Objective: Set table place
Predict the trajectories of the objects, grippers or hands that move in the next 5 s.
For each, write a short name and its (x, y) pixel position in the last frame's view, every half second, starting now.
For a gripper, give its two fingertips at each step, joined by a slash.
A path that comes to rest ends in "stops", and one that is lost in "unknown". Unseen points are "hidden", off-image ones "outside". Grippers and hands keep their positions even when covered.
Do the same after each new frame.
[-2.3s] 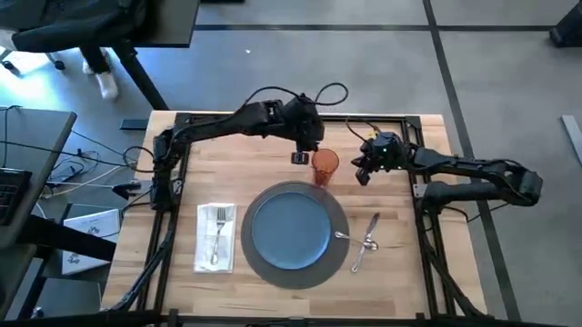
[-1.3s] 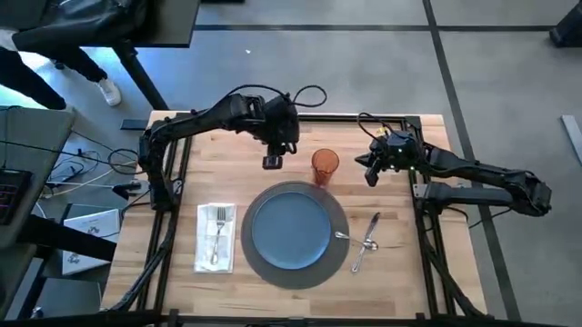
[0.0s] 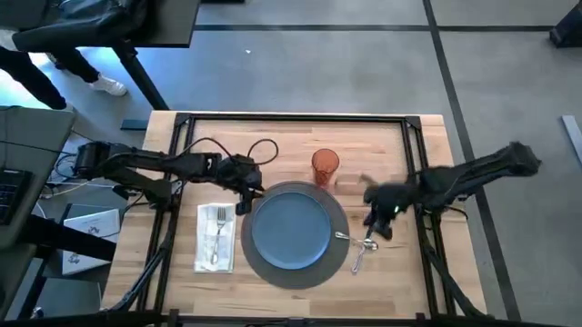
silver spoon: (357, 241) (357, 241) (357, 241) (357, 241) (357, 240) (357, 239) (354, 235) (350, 231) (348, 229) (347, 227) (345, 220)
left gripper: (263, 196)/(265, 189) (262, 202)/(265, 194) (262, 206)/(265, 199) (262, 207)/(265, 199) (268, 209)/(270, 201) (290, 220)/(291, 213) (317, 229)/(317, 219) (333, 230)/(332, 218) (335, 224)/(334, 217) stops
right gripper: (365, 200)/(365, 194) (353, 217)/(353, 210) (344, 231)/(344, 222) (347, 235)/(349, 226) (351, 238)/(355, 231) (349, 235)/(352, 233) (344, 230)/(347, 229) (339, 226)/(340, 224) (338, 225)/(338, 223) (338, 225)/(341, 222) (346, 224)/(352, 218)

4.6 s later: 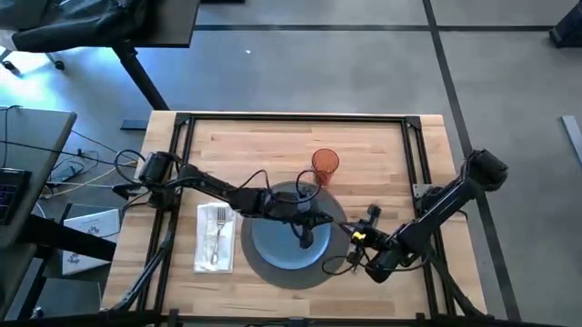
silver spoon: (347, 226) (344, 217) (340, 210) (337, 207) (336, 207) (336, 208) (338, 209) (350, 219) hidden (367, 229) hidden
left gripper: (334, 220)/(334, 218) (333, 220)/(333, 219) (332, 221)/(332, 219) (332, 221)/(331, 219) (332, 223)/(331, 221) (332, 228)/(331, 226) (327, 235)/(326, 228) (311, 241)/(311, 230) (304, 243)/(304, 231) stops
right gripper: (338, 225)/(342, 222) (346, 222)/(351, 216) (341, 214)/(347, 210) (336, 211)/(341, 208) (333, 211)/(338, 207) (332, 212)/(337, 208) (335, 211)/(337, 209) (350, 224)/(352, 222) (366, 235)/(368, 233) stops

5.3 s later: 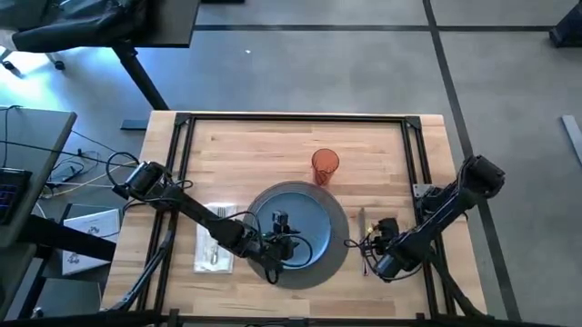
silver spoon: hidden hidden hidden (394, 225) hidden hidden (382, 241) hidden (382, 241) stops
left gripper: (299, 244)/(300, 233) (299, 244)/(300, 233) (299, 245)/(300, 233) (299, 246)/(300, 233) (299, 245)/(298, 233) (298, 244)/(297, 233) (298, 245)/(297, 233) (298, 245)/(297, 233) (275, 219)/(275, 213) (256, 193)/(256, 191) (250, 177)/(250, 175)
right gripper: (370, 239)/(372, 237) (371, 238)/(373, 236) (378, 234)/(379, 232) (388, 232)/(390, 230) (385, 233)/(387, 232) (381, 236)/(385, 234) (376, 238)/(383, 235) (372, 237)/(380, 233) (333, 226)/(336, 219) (315, 208)/(315, 202) (336, 190)/(336, 188)

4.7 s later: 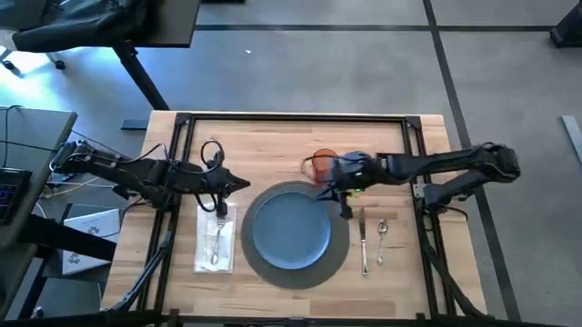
left gripper: (250, 184)/(250, 183) (250, 173)/(250, 171) (250, 176)/(250, 174) (246, 179)/(246, 177) (242, 181)/(242, 179) (238, 183)/(238, 182) (234, 185)/(234, 183) stops
right gripper: (316, 199)/(316, 195) (350, 184)/(350, 183) (360, 178)/(360, 176) (360, 180)/(360, 179) (361, 183)/(361, 181) (361, 184)/(361, 182) (361, 183)/(361, 182) (361, 183)/(361, 181) (363, 183)/(363, 181) stops

